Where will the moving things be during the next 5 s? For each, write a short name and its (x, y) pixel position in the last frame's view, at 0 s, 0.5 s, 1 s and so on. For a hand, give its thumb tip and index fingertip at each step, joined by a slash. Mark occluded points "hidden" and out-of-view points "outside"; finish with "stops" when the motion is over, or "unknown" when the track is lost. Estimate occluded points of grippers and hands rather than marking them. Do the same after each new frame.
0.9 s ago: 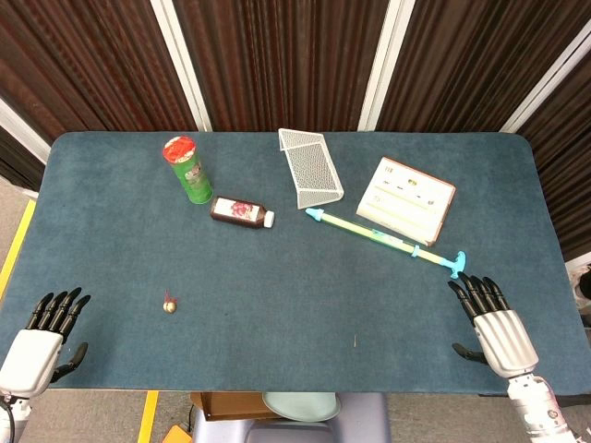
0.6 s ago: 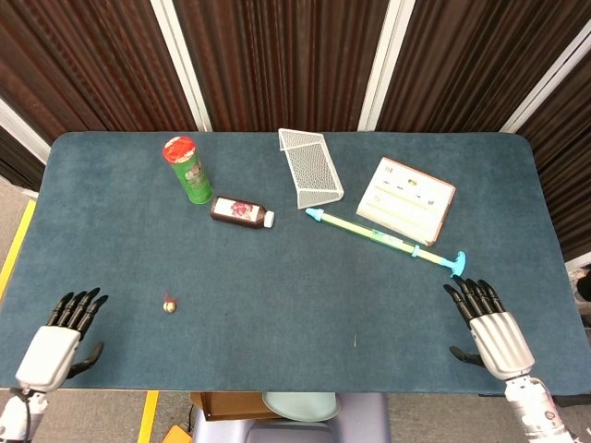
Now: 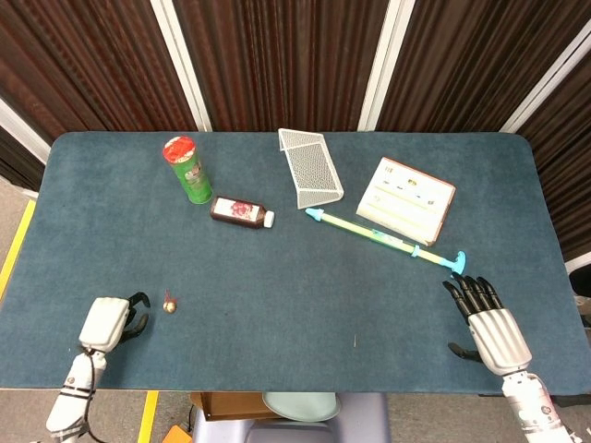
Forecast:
small gold bell with red string: (170, 305) (170, 305) (170, 305) (171, 305) (172, 305) (171, 305) (171, 305) (161, 300) (160, 297) (166, 301) (167, 306)
left hand: (147, 314)/(149, 306) (158, 307)/(161, 298) (163, 306)/(165, 300) (166, 306)/(167, 301) (167, 306)/(168, 302) (168, 306)/(169, 302) (169, 307)/(168, 302) (162, 302)/(164, 297) (161, 299)/(163, 296) (167, 303)/(169, 299) (158, 307)/(164, 286)

